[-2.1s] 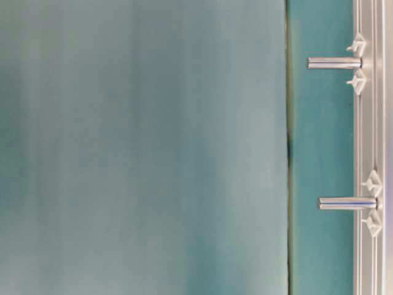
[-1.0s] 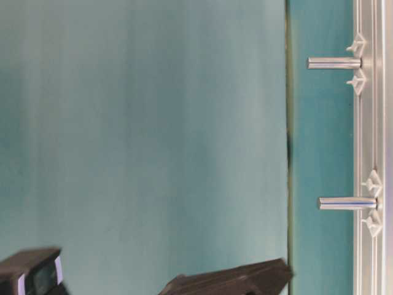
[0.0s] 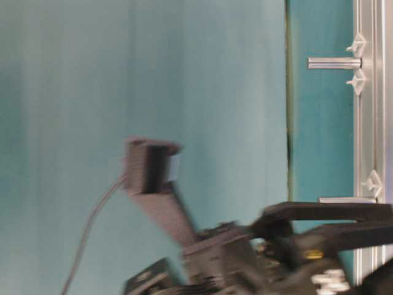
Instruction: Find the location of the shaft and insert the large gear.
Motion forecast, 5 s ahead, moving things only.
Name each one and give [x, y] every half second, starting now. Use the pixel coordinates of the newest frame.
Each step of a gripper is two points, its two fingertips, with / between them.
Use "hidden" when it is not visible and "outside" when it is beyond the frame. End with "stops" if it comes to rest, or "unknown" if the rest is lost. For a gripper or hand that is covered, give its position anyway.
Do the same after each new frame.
large blue gear: hidden hidden hidden hidden hidden [368, 177] [277, 123] [254, 79] [309, 62] stops
black robot gripper: [392, 232]/[392, 211] outside outside outside outside [368, 181]/[353, 166] [270, 120]/[256, 118] [251, 77]/[241, 78] [310, 57]/[296, 61] [310, 50]/[297, 58] [309, 49]/[297, 56]

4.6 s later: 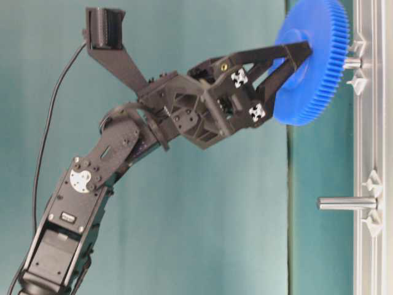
black robot gripper: [309, 47]/[297, 55] [309, 49]/[297, 56] [308, 51]/[296, 57] [306, 56]/[295, 60] [304, 66]/[292, 67] [305, 59]/[294, 62] [307, 53]/[296, 58] [308, 53]/[297, 58] [313, 43]/[303, 48] [311, 49]/[300, 53] [306, 57]/[295, 60]

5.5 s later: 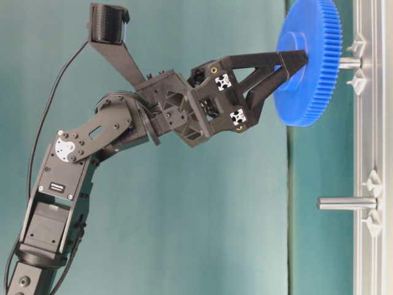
large blue gear: [308, 61] [307, 62] [307, 62] [307, 62] [309, 62] [307, 62] [306, 62] [311, 62] [327, 62] [343, 62] [349, 62]
black robot gripper: [306, 57]/[295, 60] [306, 66]/[295, 66] [305, 79]/[295, 77] [294, 66]/[287, 66] [297, 63]/[289, 63] [287, 63]/[280, 63] [277, 63]/[271, 64] [275, 63]/[269, 63] [283, 61]/[277, 61] [292, 59]/[285, 60] [266, 60]/[261, 61]

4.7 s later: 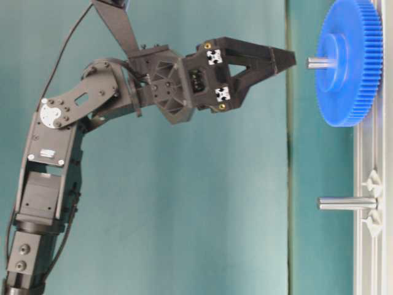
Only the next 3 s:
black robot gripper: [295, 58]/[289, 59] [248, 62]/[243, 62] [184, 80]/[185, 87] [133, 101]/[138, 115] [140, 119]/[148, 131] [153, 130]/[160, 140] [139, 141]/[147, 149]

